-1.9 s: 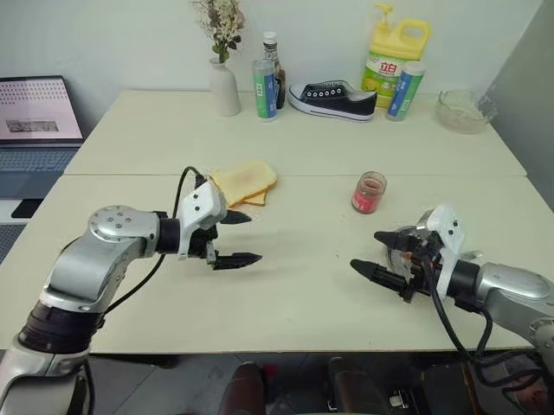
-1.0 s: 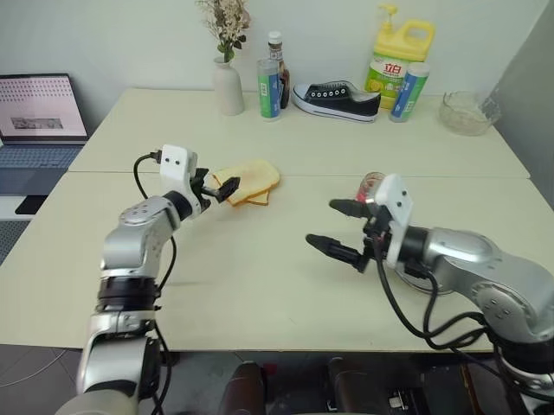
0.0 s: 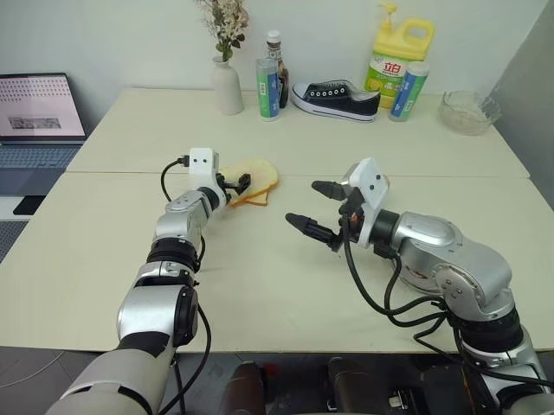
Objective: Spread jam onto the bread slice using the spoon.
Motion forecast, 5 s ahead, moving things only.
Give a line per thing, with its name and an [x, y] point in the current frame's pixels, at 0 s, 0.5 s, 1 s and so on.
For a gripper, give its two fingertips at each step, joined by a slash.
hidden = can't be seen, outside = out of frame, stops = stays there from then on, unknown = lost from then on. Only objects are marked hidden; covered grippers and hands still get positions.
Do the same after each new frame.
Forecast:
bread slice: [246, 182] [246, 181] [248, 182] [248, 181] [248, 181] [248, 181] [248, 181] [248, 181] [248, 178] [260, 189] [293, 241]
left gripper: [249, 175]/[221, 175] [247, 173]/[220, 174] [243, 173]/[222, 176] [243, 177]/[223, 178] [243, 181]/[224, 180] [248, 196]/[226, 198] [241, 197]/[240, 204] [248, 189]/[248, 195] [241, 184]/[242, 189] [253, 187]/[253, 191] [270, 230]/[268, 227]
right gripper: [286, 216]/[312, 184] [288, 215]/[315, 184] [290, 215]/[318, 184] [298, 213]/[326, 183] [307, 212]/[335, 182] [313, 210]/[342, 182] [313, 212]/[342, 183] [314, 211]/[343, 183] [315, 211]/[343, 183] [330, 218]/[358, 188] [352, 237]/[377, 203]

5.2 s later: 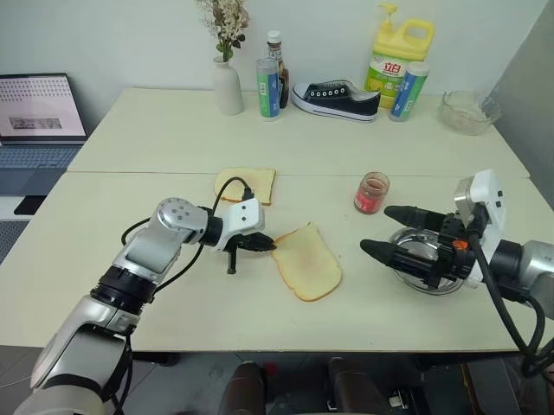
bread slice: [306, 262] [316, 261] [323, 262] stops
left gripper: [276, 247]/[274, 242] [290, 238]/[287, 222] [301, 231]/[296, 201] [324, 229]/[318, 187] [348, 251]/[345, 203] [355, 252]/[349, 204] [355, 250]/[345, 203] [357, 252]/[349, 204] [355, 252]/[347, 205] stops
right gripper: [360, 244]/[384, 209] [369, 248]/[395, 217] [380, 255]/[407, 229] [424, 259]/[450, 248] [467, 251]/[474, 263] [461, 232]/[469, 257] [458, 236]/[464, 257] [458, 242]/[461, 252] [458, 241]/[461, 250] [459, 239]/[461, 248] [460, 236]/[462, 245]

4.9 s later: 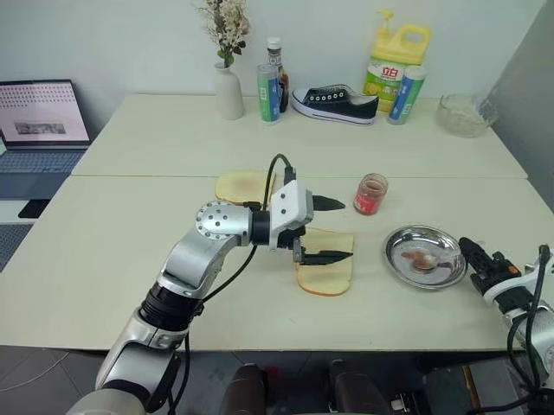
clear plastic spoon: [441, 257] [444, 248] [445, 248] [444, 252] [442, 258] [440, 263] [443, 265] [448, 260] [429, 157] [401, 147] [390, 165]
left gripper: [353, 254]/[346, 206] [352, 252]/[344, 205] [352, 252]/[344, 204] [352, 251]/[343, 204] [350, 251]/[342, 204] [349, 250]/[340, 204] [349, 250]/[339, 204] [347, 250]/[338, 205] [340, 224]/[327, 182] [342, 214]/[322, 178] [343, 214]/[321, 178]
right gripper: [461, 239]/[462, 247] [459, 228]/[461, 237] [456, 227]/[458, 237] [458, 233]/[460, 242] [458, 241]/[460, 250] [459, 248]/[460, 258] [463, 248]/[464, 259] [469, 241]/[470, 251] [448, 123]/[450, 137] [406, 117]/[408, 128] [390, 141]/[392, 150]

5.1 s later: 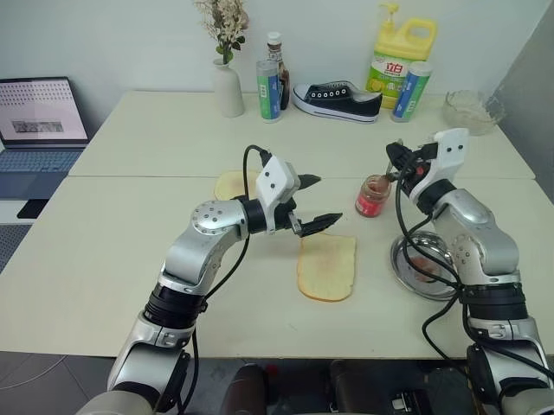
clear plastic spoon: [389, 169] [384, 180] [384, 180] [390, 173] [396, 156] [377, 170] [343, 212] [321, 231] [323, 228] [324, 225] [324, 233]
left gripper: [343, 214]/[321, 178] [344, 213]/[323, 178] [345, 212]/[323, 177] [343, 212]/[321, 176] [331, 220]/[313, 183] [312, 245]/[299, 206] [292, 278]/[284, 236] [281, 297]/[275, 252] [282, 293]/[276, 249] [284, 290]/[278, 247] [286, 288]/[279, 245]
right gripper: [388, 145]/[390, 154] [386, 161]/[389, 168] [387, 159]/[390, 167] [403, 153]/[404, 162] [417, 136]/[418, 146] [393, 149]/[394, 158] [343, 189]/[347, 195] [314, 206]/[319, 212] [317, 203]/[323, 210] [321, 201]/[326, 208] [322, 210]/[327, 217]

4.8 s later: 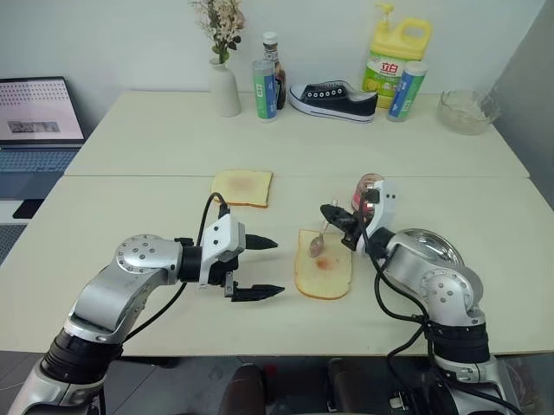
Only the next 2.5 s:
clear plastic spoon: [323, 230] [325, 238] [326, 247] [344, 247] [351, 212] [448, 221]
left gripper: [285, 289]/[279, 246] [287, 288]/[281, 244] [288, 287]/[282, 243] [290, 288]/[284, 244] [300, 275]/[296, 229] [356, 271]/[354, 221]
right gripper: [321, 207]/[325, 214] [324, 215]/[328, 222] [326, 222]/[331, 230] [345, 222]/[351, 229] [358, 183]/[363, 193] [461, 197]/[463, 207]

